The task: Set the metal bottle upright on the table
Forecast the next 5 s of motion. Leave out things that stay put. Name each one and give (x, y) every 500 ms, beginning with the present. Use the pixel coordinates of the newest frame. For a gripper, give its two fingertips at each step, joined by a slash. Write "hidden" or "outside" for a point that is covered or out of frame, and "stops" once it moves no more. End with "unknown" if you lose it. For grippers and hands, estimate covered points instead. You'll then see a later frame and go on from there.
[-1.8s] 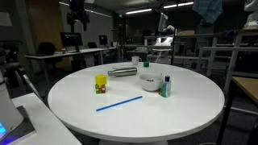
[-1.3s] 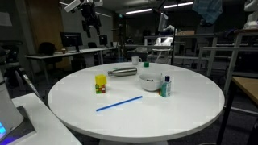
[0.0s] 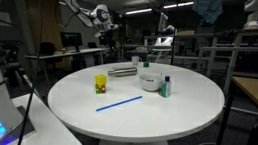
gripper: (116, 50)/(112, 50) (120, 54)/(118, 53) (112, 62)/(112, 61) (110, 68)/(108, 67) (110, 70)/(107, 68) (110, 69)/(108, 67) (112, 72)/(109, 69) (112, 73)/(110, 70) (112, 74)/(110, 71) (113, 75)/(111, 72) (113, 75)/(112, 74)

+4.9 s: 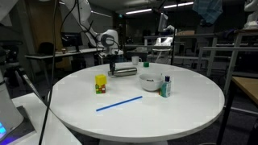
stainless steel bottle: (123, 72) (123, 72) (124, 72) (126, 68) (128, 66) (129, 63) (124, 61) stops
gripper: (113, 75)/(112, 74) (113, 75)/(112, 74) (113, 74)/(112, 73) (117, 67)/(116, 66) (121, 61)/(119, 60) (124, 55)/(122, 55) (127, 49)/(125, 49) (127, 48)/(125, 48) (128, 47)/(126, 48) (129, 42)/(124, 44) (126, 29)/(121, 31)

